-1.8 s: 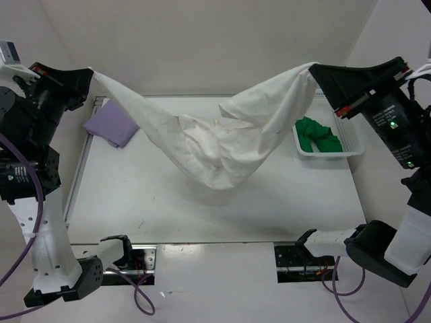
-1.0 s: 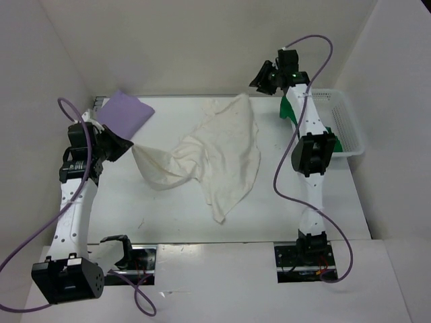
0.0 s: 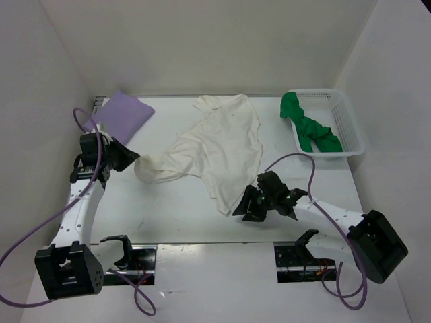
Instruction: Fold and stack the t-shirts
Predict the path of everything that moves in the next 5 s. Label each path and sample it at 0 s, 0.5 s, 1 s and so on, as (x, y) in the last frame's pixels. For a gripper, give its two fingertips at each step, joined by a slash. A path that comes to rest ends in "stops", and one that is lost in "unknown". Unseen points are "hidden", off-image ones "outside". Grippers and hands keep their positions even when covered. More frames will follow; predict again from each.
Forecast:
white t-shirt: (213, 149) (213, 149) (213, 149) (213, 149) (213, 149) (216, 156) (220, 165) stops
robot's left gripper: (138, 155)/(138, 155) (141, 156)/(141, 156) (142, 156)/(142, 156) (143, 156)/(143, 156) (143, 157)/(143, 157) (133, 152)/(134, 152) (127, 153)/(133, 148) (125, 177)/(127, 171) (118, 186)/(122, 173) (120, 191)/(123, 181) (122, 184)/(122, 184)
robot's right gripper: (233, 214)/(242, 219) (226, 211)/(232, 217) (224, 207)/(229, 213) (223, 208)/(228, 213) (227, 210)/(227, 210) (249, 210)/(249, 210) (248, 210)/(248, 210) (244, 205)/(244, 205) (240, 203)/(240, 203) (243, 193)/(243, 193) (243, 193)/(243, 193)

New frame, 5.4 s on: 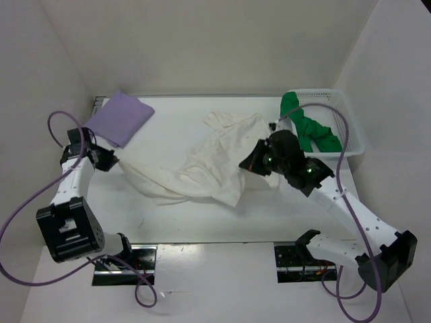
white t-shirt: (215, 164) (199, 109) (195, 96) (192, 84) (190, 78) (201, 113) (211, 142) (211, 142) (210, 137) (209, 133) (209, 133)
robot's left gripper: (117, 160)/(117, 160) (73, 56)/(73, 56) (89, 69)/(89, 69) (118, 71)/(118, 71) (92, 54)/(92, 54) (126, 152)/(126, 152) (127, 169)/(127, 169) (129, 169)/(129, 169) (128, 156)/(128, 156) (131, 155)/(131, 155) (122, 146)/(128, 139)
robot's right gripper: (240, 164)/(240, 164) (306, 47)/(306, 47) (280, 33)/(280, 33) (262, 49)/(262, 49) (288, 32)/(288, 32) (270, 174)/(270, 174) (272, 187)/(272, 187) (269, 175)/(269, 175) (273, 135)/(273, 135) (268, 116)/(268, 116) (271, 112)/(273, 113)

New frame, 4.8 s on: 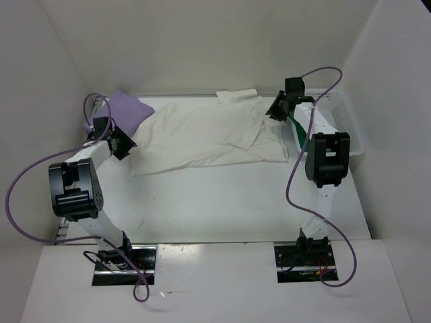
white t-shirt: (209, 133) (209, 133) (209, 133) (209, 133) (208, 133) (206, 135) (209, 148) (211, 162) stops
robot's left gripper: (128, 152)/(135, 145) (133, 170)/(134, 169) (136, 176)/(137, 173) (136, 170)/(136, 170) (130, 170)/(130, 170) (130, 171)/(130, 171) (124, 185)/(124, 185) (126, 197)/(127, 197) (115, 178)/(120, 169) (133, 138)/(143, 129) (153, 146)/(153, 146)
robot's right gripper: (267, 114)/(270, 116) (275, 133)/(275, 133) (270, 164)/(275, 167) (274, 159)/(279, 166) (278, 159)/(282, 165) (281, 161)/(281, 161) (293, 178)/(293, 178) (291, 185)/(291, 185) (290, 168)/(290, 168) (257, 172)/(257, 172) (255, 169)/(255, 169)

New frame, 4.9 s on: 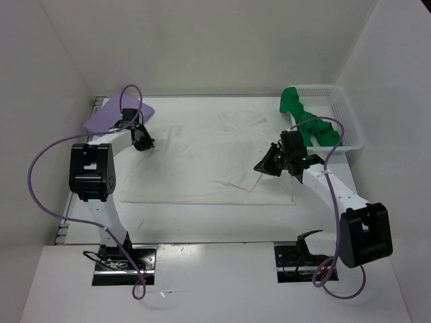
white t-shirt: (212, 163) (212, 163) (212, 163) (212, 163) (212, 163) (212, 163) (213, 164) (220, 167) stops
robot's left gripper: (151, 146)/(152, 146) (155, 160)/(166, 155) (138, 131)/(149, 124) (154, 143)/(154, 143) (158, 153)/(164, 150) (153, 141)/(164, 137) (159, 140)/(159, 140) (178, 178)/(190, 176) (170, 149)/(183, 146) (170, 160)/(179, 158) (171, 164)/(175, 164)

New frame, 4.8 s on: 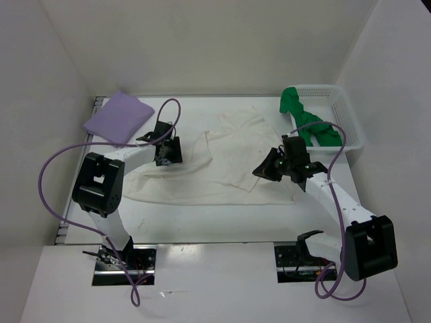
white t-shirt: (220, 167) (219, 166) (217, 166) (213, 164) stops
robot's left gripper: (168, 163)/(180, 161) (172, 161)/(172, 161) (163, 146)/(163, 146) (130, 138)/(135, 134) (142, 167)/(142, 166) (165, 192)/(165, 191) (171, 219)/(172, 218) (158, 136)/(163, 131) (148, 133)/(160, 128) (153, 135)/(159, 133) (158, 134)/(158, 134)
robot's right gripper: (254, 172)/(254, 173) (254, 172)/(254, 172) (254, 172)/(254, 173) (253, 173)/(254, 173) (261, 175)/(261, 175) (261, 197)/(261, 197) (257, 217)/(257, 217) (235, 180)/(235, 180) (230, 177)/(230, 177) (228, 173)/(228, 173) (228, 173)/(228, 173)

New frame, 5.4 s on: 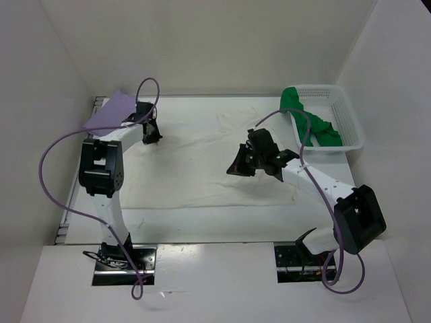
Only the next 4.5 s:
robot's left gripper: (157, 141)/(157, 141) (181, 179)/(182, 178) (162, 150)/(169, 145) (159, 160)/(168, 157) (163, 159)/(166, 158) (165, 159)/(165, 159) (151, 134)/(151, 134) (142, 122)/(142, 122) (129, 125)/(136, 119) (178, 160)/(182, 157)
robot's right gripper: (227, 172)/(227, 172) (226, 172)/(226, 172) (226, 172)/(226, 172) (226, 172)/(226, 172) (227, 173)/(227, 173) (227, 173)/(227, 173) (227, 172)/(227, 172) (227, 173)/(227, 173) (246, 165)/(246, 165) (263, 187)/(263, 187)

